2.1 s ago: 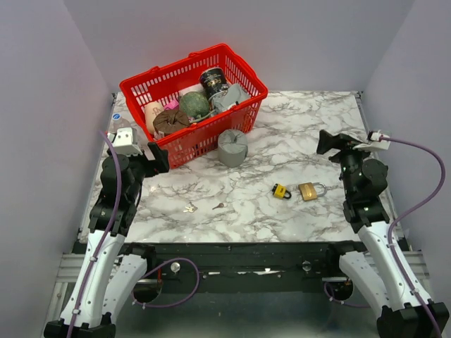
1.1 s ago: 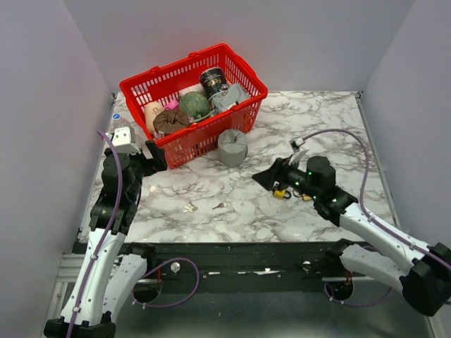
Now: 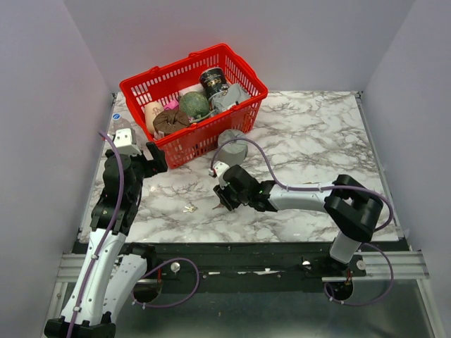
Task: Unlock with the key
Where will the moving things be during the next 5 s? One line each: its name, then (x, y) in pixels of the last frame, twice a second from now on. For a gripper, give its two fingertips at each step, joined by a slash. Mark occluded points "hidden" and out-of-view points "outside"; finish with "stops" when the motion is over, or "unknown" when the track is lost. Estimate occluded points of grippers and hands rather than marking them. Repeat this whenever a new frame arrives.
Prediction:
small dark metal key: (218, 206) (218, 206) (218, 206) (223, 202) (230, 188) (233, 180) (234, 176) (236, 172) (236, 176) (236, 183) (235, 191)
robot's left gripper: (136, 154)/(162, 150) (137, 155)/(162, 151) (137, 155)/(162, 151) (138, 154)/(163, 151) (176, 154)/(196, 164) (220, 168)/(228, 186) (241, 171)/(244, 191) (244, 169)/(246, 188) (244, 179)/(244, 179) (242, 184)/(242, 184) (240, 196)/(240, 196)
robot's right gripper: (221, 202)/(226, 196) (226, 202)/(229, 198) (225, 202)/(226, 201) (227, 195)/(227, 195) (231, 184)/(231, 184) (241, 165)/(241, 165) (241, 164)/(241, 164) (237, 164)/(237, 164) (239, 161)/(239, 161) (247, 163)/(247, 163) (239, 187)/(248, 172)

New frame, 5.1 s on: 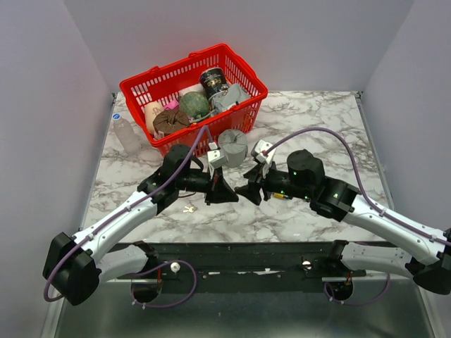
small dark metal key: (235, 192) (235, 194) (235, 195) (235, 195) (235, 196) (235, 196) (236, 194) (237, 192) (238, 189) (237, 182) (236, 175)
robot's left gripper: (239, 198)/(239, 198) (239, 201)/(239, 201) (238, 202)/(238, 202) (238, 202)/(238, 202) (237, 204)/(237, 204) (237, 204)/(237, 204) (237, 204)/(237, 204) (237, 204)/(237, 204) (228, 189)/(234, 207) (216, 179)/(228, 176) (218, 175)/(228, 177)
robot's right gripper: (236, 190)/(243, 176) (234, 194)/(238, 184) (235, 190)/(235, 190) (236, 190)/(236, 190) (239, 197)/(243, 186) (234, 202)/(239, 188) (232, 200)/(235, 191) (234, 195)/(234, 195) (240, 188)/(240, 188) (238, 183)/(238, 183) (238, 172)/(238, 172)

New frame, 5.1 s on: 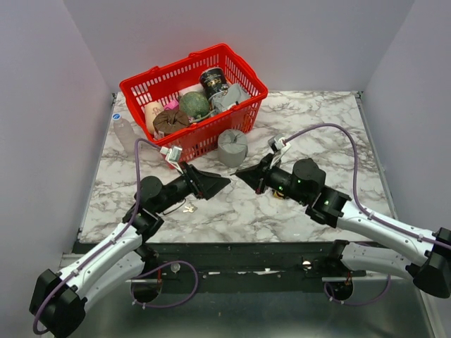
small dark metal key: (235, 173) (234, 172) (231, 176) (229, 177) (229, 179) (229, 181) (231, 189) (233, 206) (231, 211) stops
robot's left gripper: (221, 174)/(230, 179) (229, 176)/(232, 180) (230, 178)/(232, 180) (227, 178)/(230, 181) (227, 178)/(228, 180) (226, 182)/(226, 182) (227, 187)/(227, 187) (229, 208)/(229, 208) (228, 211)/(228, 211) stops
robot's right gripper: (238, 171)/(238, 171) (236, 171)/(236, 171) (233, 174)/(233, 174) (232, 176)/(232, 176) (231, 177)/(231, 177) (231, 179)/(231, 179) (239, 184)/(246, 173) (241, 200)/(242, 195) (236, 211)/(236, 207) (235, 213)/(235, 213) (233, 212)/(233, 212)

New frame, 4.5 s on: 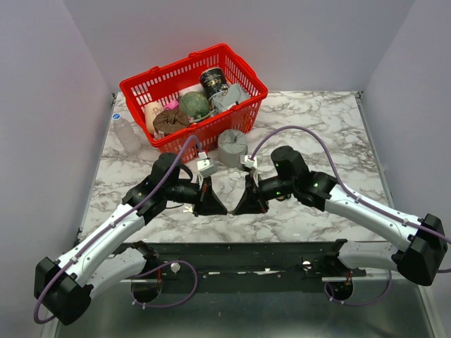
small dark metal key: (230, 213) (229, 212) (226, 203) (224, 195) (222, 192) (223, 193) (224, 197) (225, 201) (224, 200) (220, 197) (217, 194)
robot's left gripper: (228, 211)/(228, 211) (227, 211)/(227, 211) (216, 188)/(227, 201) (219, 179)/(224, 186) (222, 181)/(224, 183) (222, 182)/(222, 182) (226, 189)/(226, 189) (228, 195)/(228, 195) (227, 195)/(227, 195) (220, 187)/(220, 187) (220, 187)/(220, 187)
robot's right gripper: (235, 213)/(235, 212) (234, 213)/(234, 213) (229, 201)/(229, 201) (226, 195)/(226, 195) (225, 191)/(225, 191) (224, 191)/(224, 191) (230, 199)/(232, 191) (227, 203)/(228, 195) (227, 204)/(229, 194) (281, 163)/(297, 166) (303, 172)/(319, 181)

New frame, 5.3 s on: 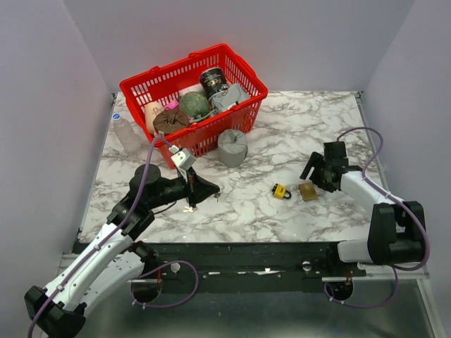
brass padlock: (311, 191) (309, 189) (303, 185) (298, 179) (279, 163) (254, 175) (238, 190) stops
robot's right gripper: (303, 177)/(319, 185) (296, 177)/(311, 184) (285, 174)/(295, 177) (293, 174)/(293, 174) (273, 149)/(273, 149) (245, 169)/(245, 169) (228, 183)/(228, 183) (221, 180)/(234, 179) (230, 188)/(235, 179) (223, 196)/(224, 190) (221, 196)/(221, 196)

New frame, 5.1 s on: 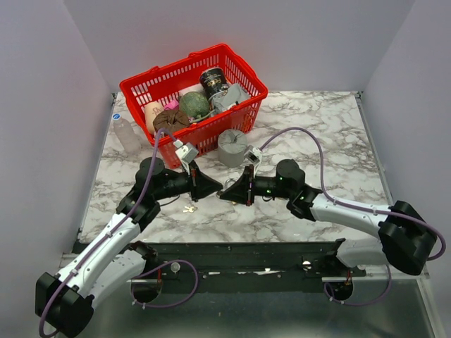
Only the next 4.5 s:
small dark metal key: (219, 192) (226, 186) (247, 170) (270, 166) (275, 168) (276, 168) (276, 169) (269, 176) (252, 187) (240, 187)
robot's left gripper: (223, 185)/(223, 185) (217, 180)/(225, 189) (210, 177)/(224, 183) (215, 195)/(232, 191) (227, 199)/(244, 195) (233, 190)/(252, 189) (233, 193)/(251, 196) (231, 192)/(246, 195) (219, 171)/(235, 170) (221, 171)/(236, 169)
robot's right gripper: (220, 196)/(220, 196) (221, 190)/(221, 190) (248, 175)/(248, 175) (273, 168)/(273, 168) (276, 172)/(276, 172) (277, 173)/(277, 173) (276, 173)/(276, 173) (276, 176)/(276, 176) (251, 195)/(251, 195) (240, 192)/(240, 192)

